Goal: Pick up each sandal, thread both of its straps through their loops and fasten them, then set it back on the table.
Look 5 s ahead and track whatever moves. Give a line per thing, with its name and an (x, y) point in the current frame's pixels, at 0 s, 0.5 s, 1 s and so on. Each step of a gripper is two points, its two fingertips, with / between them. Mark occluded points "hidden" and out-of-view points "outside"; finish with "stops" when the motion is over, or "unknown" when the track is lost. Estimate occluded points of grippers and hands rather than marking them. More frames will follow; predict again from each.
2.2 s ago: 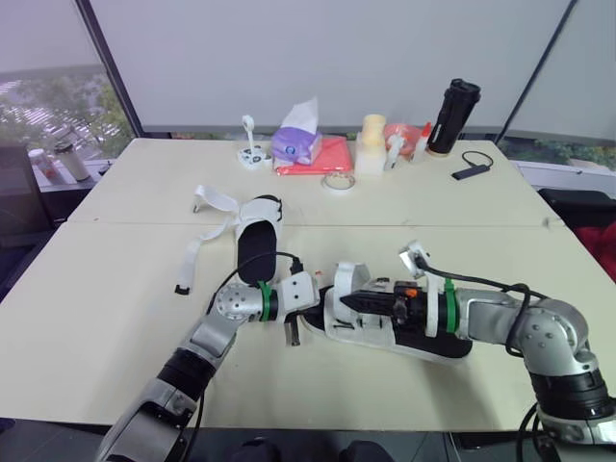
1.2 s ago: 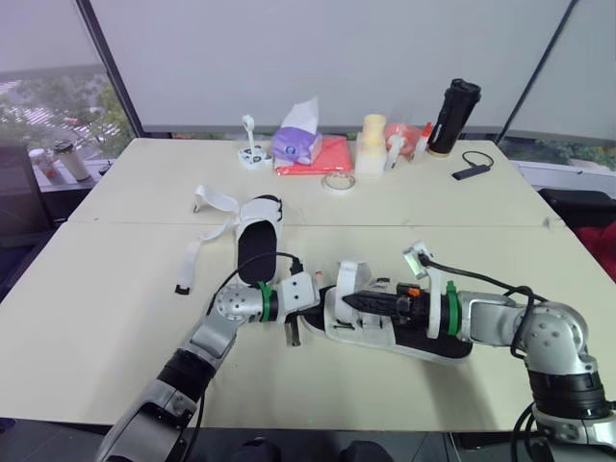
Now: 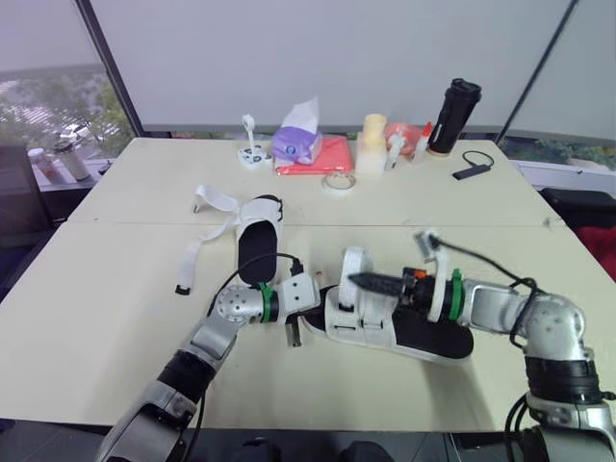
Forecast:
right gripper: (348, 276)/(350, 279) (346, 283)/(348, 286) (346, 296)/(348, 299) (349, 289)/(351, 291) (351, 287)/(353, 290) (351, 298)/(353, 300) (351, 310)/(353, 309) (345, 322)/(346, 320) (346, 327)/(347, 324) (337, 324)/(349, 311) (335, 316)/(347, 307)

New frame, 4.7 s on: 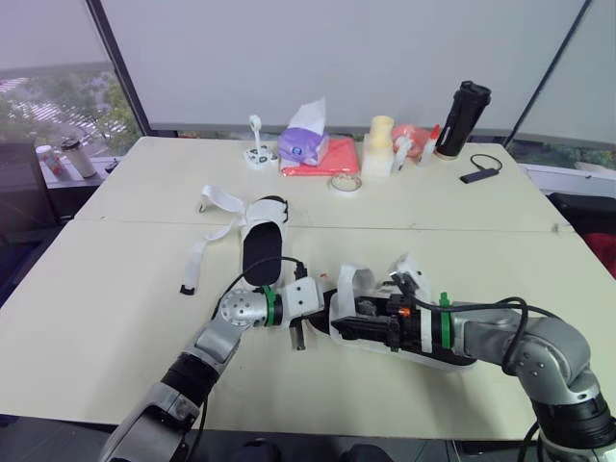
right gripper: (331, 323)/(350, 303) (337, 315)/(345, 311) (339, 322)/(343, 318) (344, 321)/(355, 306) (343, 329)/(361, 306) (338, 347)/(357, 323) (333, 364)/(353, 340) (331, 362)/(353, 340) (340, 355)/(362, 334) (336, 352)/(358, 333) (331, 347)/(348, 335)

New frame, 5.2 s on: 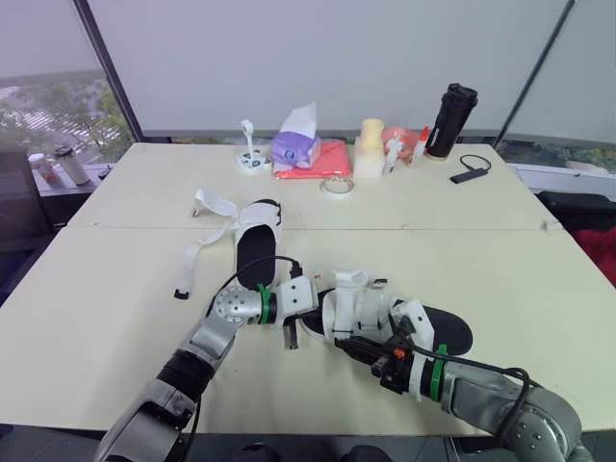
white and black strap sandal: (388, 323) (388, 323) (388, 328) (394, 332) stops
right gripper: (334, 342)/(341, 339) (335, 352)/(339, 350) (340, 414)/(343, 413) (330, 372)/(333, 372) (336, 320)/(338, 322) (348, 281)/(350, 284) (353, 282)/(362, 278) (344, 291)/(356, 274) (342, 282)/(345, 276) (352, 277)/(354, 274) (355, 281)/(357, 279)

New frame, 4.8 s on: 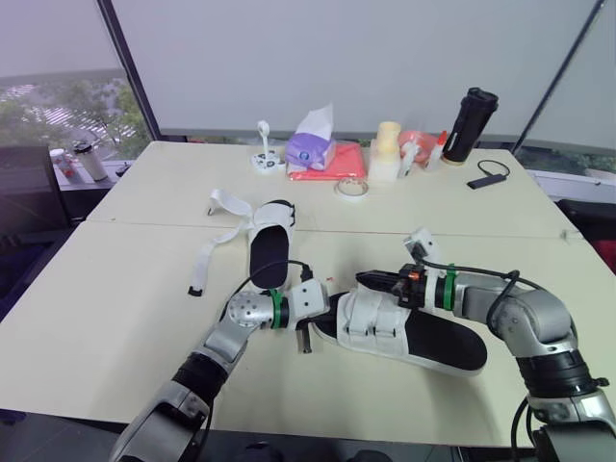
white and black strap sandal: (398, 332) (398, 332) (398, 332) (398, 332) (393, 331) (391, 325) (388, 321) (403, 299) (456, 245) (457, 250) (460, 251)
white and black strap sandal: (267, 244) (267, 244) (267, 244) (267, 244) (263, 243) (258, 236) stops
left gripper: (342, 313)/(342, 317) (342, 313)/(342, 317) (342, 313)/(342, 317) (340, 313)/(340, 317) (335, 313)/(335, 317) (299, 332)/(299, 335) (288, 332)/(288, 336) (295, 319)/(295, 322) (310, 290)/(310, 294) (312, 289)/(312, 292) (307, 283)/(308, 287)
right gripper: (355, 277)/(357, 274) (355, 288)/(357, 285) (368, 273)/(392, 258) (398, 317)/(405, 321) (394, 321)/(397, 331) (375, 312)/(378, 324) (362, 306)/(367, 317) (381, 281)/(384, 289) (453, 204)/(450, 213) (458, 206)/(455, 218) (452, 222)/(452, 239)

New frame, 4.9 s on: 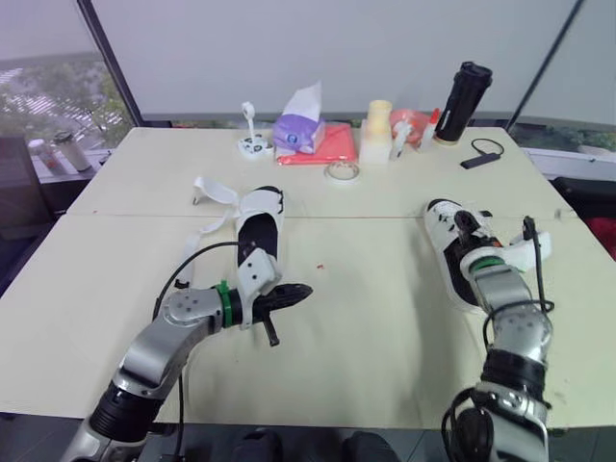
white and black strap sandal: (257, 235) (257, 235) (257, 235) (257, 235) (257, 235) (257, 235) (256, 234) (263, 251) (281, 284) (294, 286) (297, 290)
left gripper: (312, 288)/(312, 292) (290, 264)/(294, 268) (246, 226)/(246, 240) (217, 196)/(214, 216) (244, 193)/(242, 210) (260, 193)/(259, 211) (265, 195)/(263, 209) (278, 219)/(277, 228) (308, 269)/(305, 275) (316, 285)/(312, 288) (321, 284)/(313, 291)
right gripper: (461, 212)/(459, 230) (417, 262)/(423, 275) (367, 260)/(386, 256) (327, 257)/(357, 239) (326, 248)/(357, 232) (332, 243)/(364, 229) (336, 243)/(368, 231) (350, 239)/(382, 227) (378, 234)/(411, 221) (388, 241)/(420, 228) (386, 243)/(418, 231)

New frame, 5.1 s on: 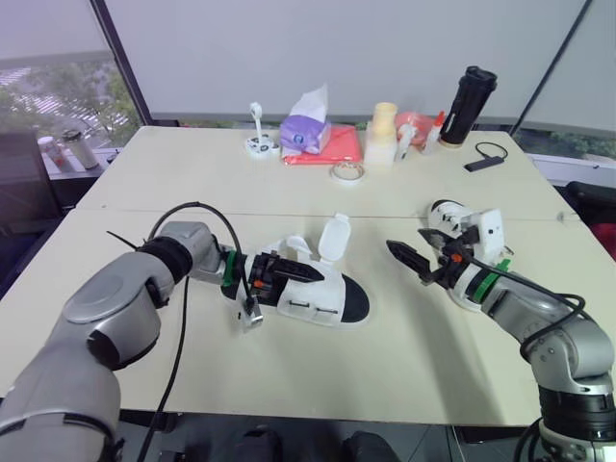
white and black strap sandal: (460, 251) (460, 251) (460, 251) (454, 250) (454, 250) (454, 250) (454, 250) (454, 250) (454, 250) (449, 250) (445, 249)
white and black strap sandal: (297, 291) (296, 291) (298, 295) (294, 295) (294, 295) (292, 295) (290, 294) (289, 294) (286, 294) (283, 295) (280, 295)
left gripper: (324, 278)/(312, 290) (340, 269)/(319, 292) (352, 270)/(326, 295) (302, 250)/(292, 283) (245, 237)/(260, 284) (236, 229)/(260, 264) (231, 227)/(258, 257) (230, 235)/(255, 268) (233, 239)/(257, 274) (232, 240)/(257, 265) (255, 237)/(265, 255)
right gripper: (386, 241)/(418, 229) (380, 242)/(411, 231) (376, 247)/(406, 237) (385, 253)/(398, 246) (377, 282)/(379, 279) (354, 298)/(356, 295) (341, 305)/(342, 301) (342, 298)/(343, 295) (336, 296)/(336, 292) (333, 295)/(333, 291) (331, 295)/(331, 291)

